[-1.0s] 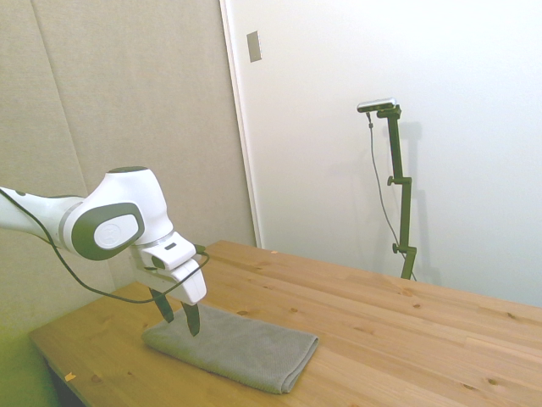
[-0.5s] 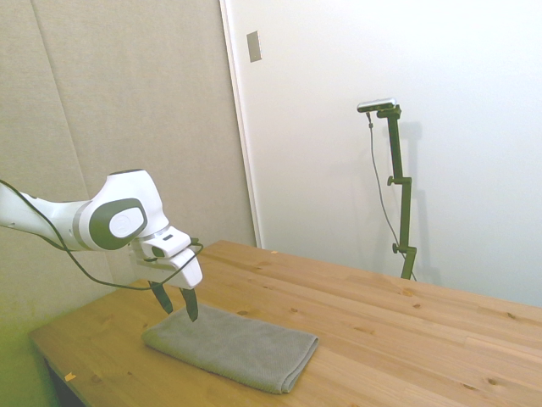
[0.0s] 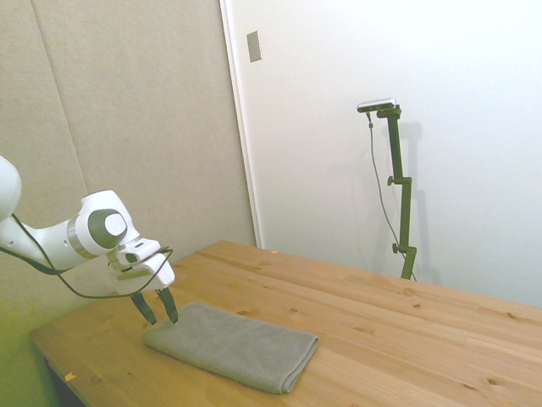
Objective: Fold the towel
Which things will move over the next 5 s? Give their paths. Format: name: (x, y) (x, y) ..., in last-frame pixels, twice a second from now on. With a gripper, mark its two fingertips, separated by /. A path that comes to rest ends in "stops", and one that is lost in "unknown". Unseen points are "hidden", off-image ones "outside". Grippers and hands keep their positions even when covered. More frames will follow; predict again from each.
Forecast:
gray towel: (233, 347) (233, 347) (233, 347) (234, 347) (235, 347) (235, 344) (233, 340) (232, 336) (238, 330) (253, 334) (272, 347)
gripper: (175, 319)/(155, 320) (176, 316)/(160, 325) (184, 313)/(170, 324) (191, 315)/(177, 328) (192, 315)/(178, 326) (188, 320)/(181, 324) (186, 318)/(185, 319) (191, 296)/(191, 296) (209, 282)/(209, 282) (238, 299)/(238, 299) (284, 337)/(284, 337)

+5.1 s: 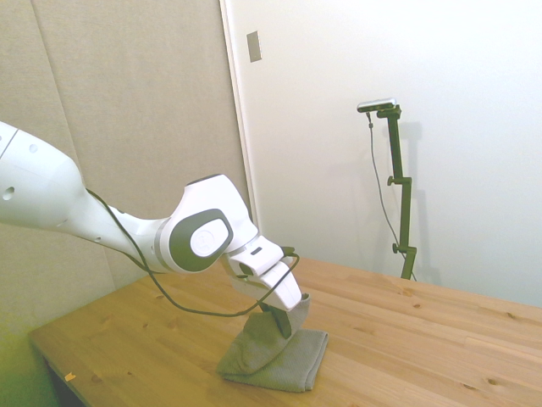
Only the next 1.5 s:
gripper: (286, 334)/(286, 334) (294, 330)/(285, 325) (277, 323)/(259, 311) (207, 331)/(184, 316)

